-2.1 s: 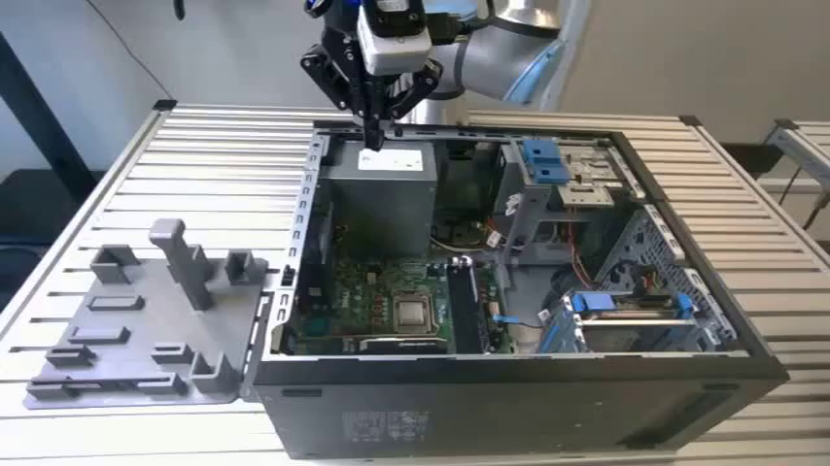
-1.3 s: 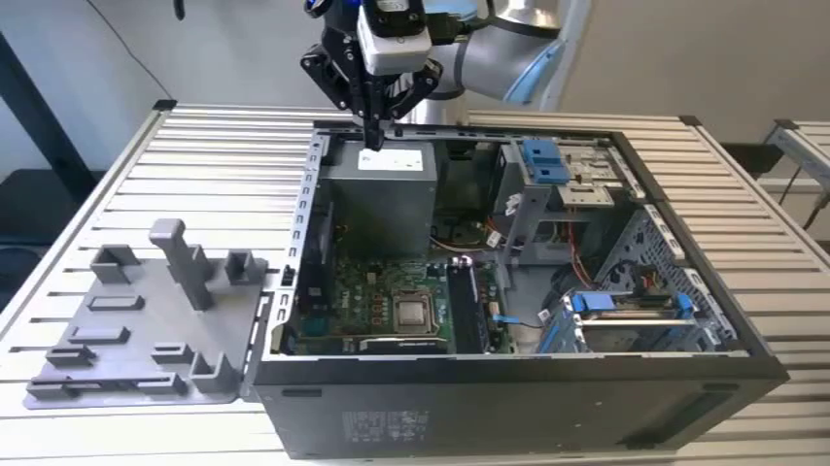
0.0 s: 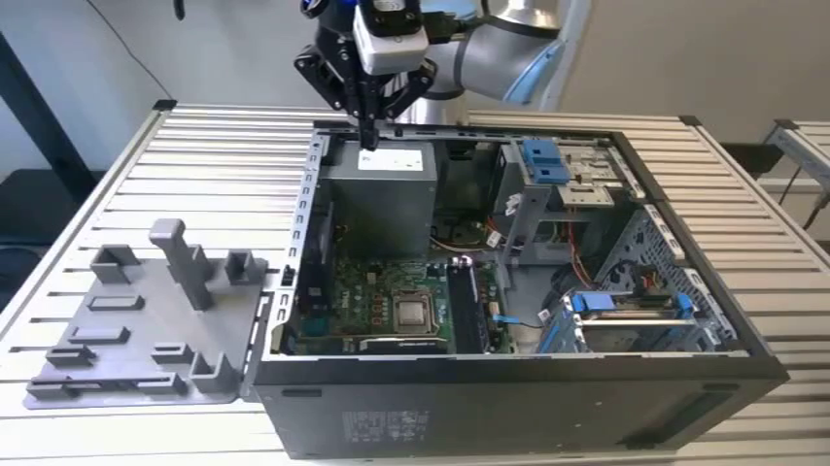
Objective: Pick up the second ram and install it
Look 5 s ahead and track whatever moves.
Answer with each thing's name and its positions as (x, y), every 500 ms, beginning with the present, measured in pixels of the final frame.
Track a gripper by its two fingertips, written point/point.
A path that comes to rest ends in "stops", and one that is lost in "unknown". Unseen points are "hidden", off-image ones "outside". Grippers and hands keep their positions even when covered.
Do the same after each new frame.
gripper: (370, 144)/(369, 144) (365, 144)/(364, 144) (354, 144)/(354, 144) (341, 144)/(340, 144) (329, 144)/(328, 144) (318, 144)/(317, 144) (308, 145)/(308, 145) (300, 146)/(299, 146) (293, 148)/(292, 148) (284, 149)/(284, 149) (272, 147)/(271, 147)

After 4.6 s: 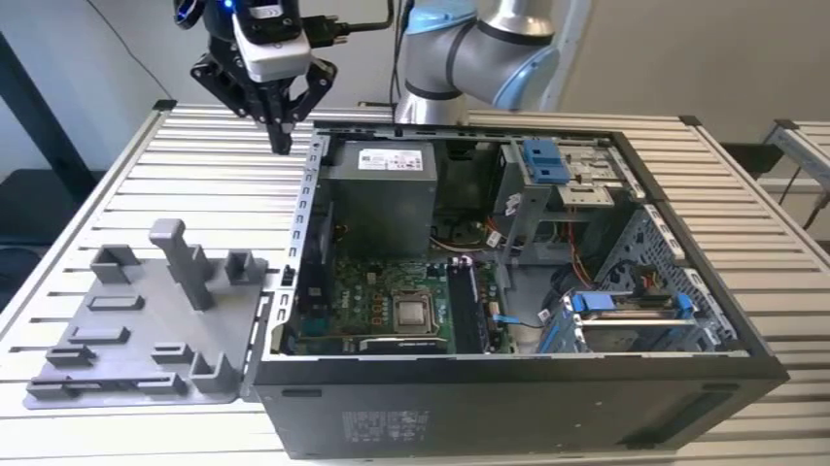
gripper: (282, 148)/(282, 148) (270, 147)/(269, 147) (256, 146)/(256, 146) (242, 146)/(241, 146) (228, 146)/(227, 146) (215, 146)/(215, 146) (193, 146)/(193, 146) (171, 147)/(170, 147) (150, 147)/(149, 147) (132, 147)/(132, 147) (120, 148)/(119, 148)

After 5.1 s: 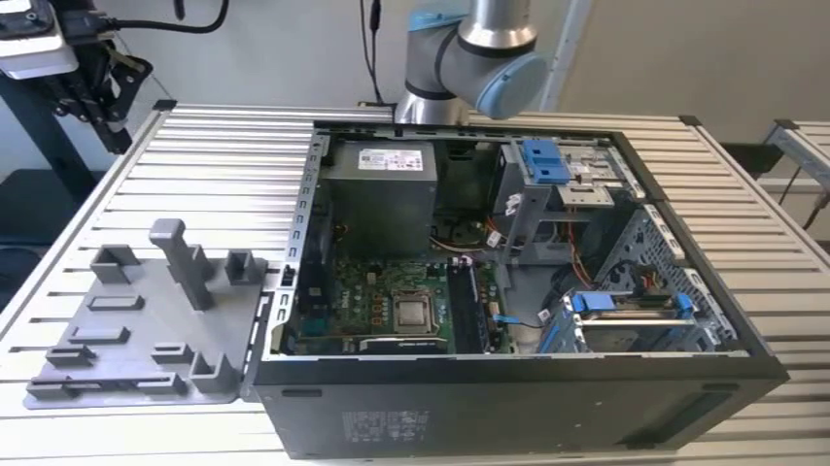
gripper: (119, 148)/(118, 148) (111, 149)/(111, 149) (107, 148)/(107, 148) (104, 150)/(103, 150) (97, 159)/(96, 159) (91, 168)/(91, 168) (83, 178)/(82, 178) (73, 189)/(72, 189) (63, 198)/(62, 198) (60, 203)/(59, 203) (56, 211)/(56, 211)

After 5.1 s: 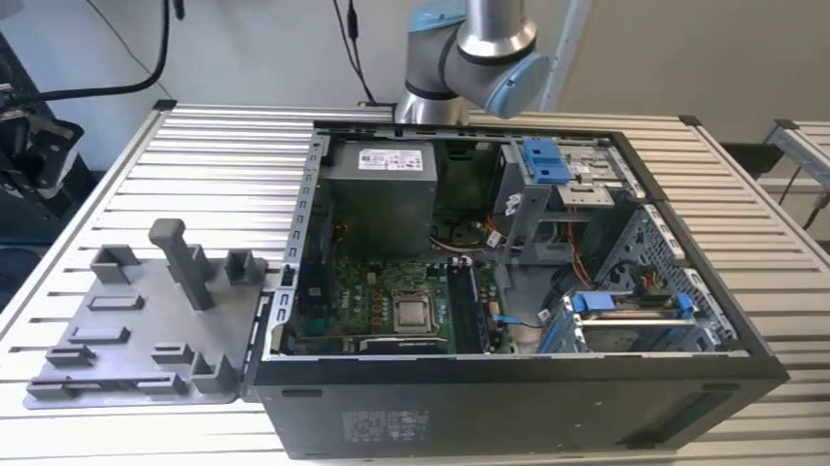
gripper: (55, 214)/(54, 214) (46, 232)/(46, 232) (43, 246)/(43, 246) (44, 257)/(44, 257) (39, 272)/(39, 272) (33, 288)/(33, 288) (26, 301)/(25, 301) stops

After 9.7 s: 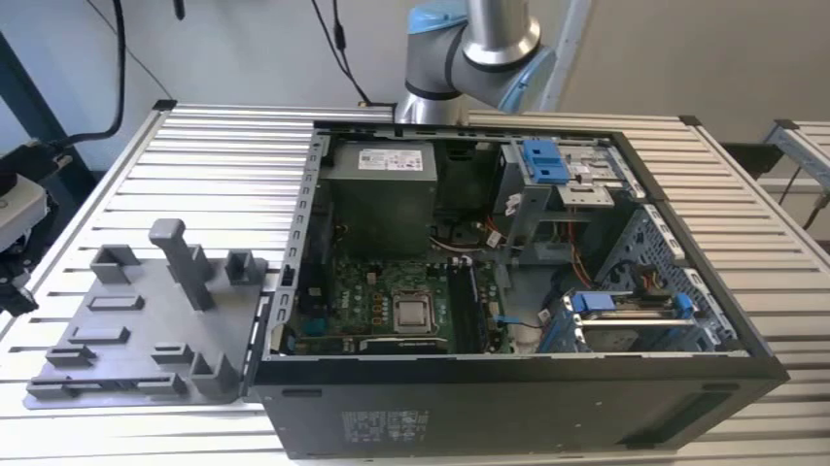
gripper: (22, 307)/(21, 307) (26, 311)/(25, 311) (29, 313)/(28, 313) (30, 312)/(29, 313) (29, 312)/(28, 313) (28, 313)/(27, 314) (27, 314)/(27, 314) (27, 315)/(26, 316) (27, 316)/(27, 317) (30, 317)/(30, 318) (37, 317)/(36, 318)

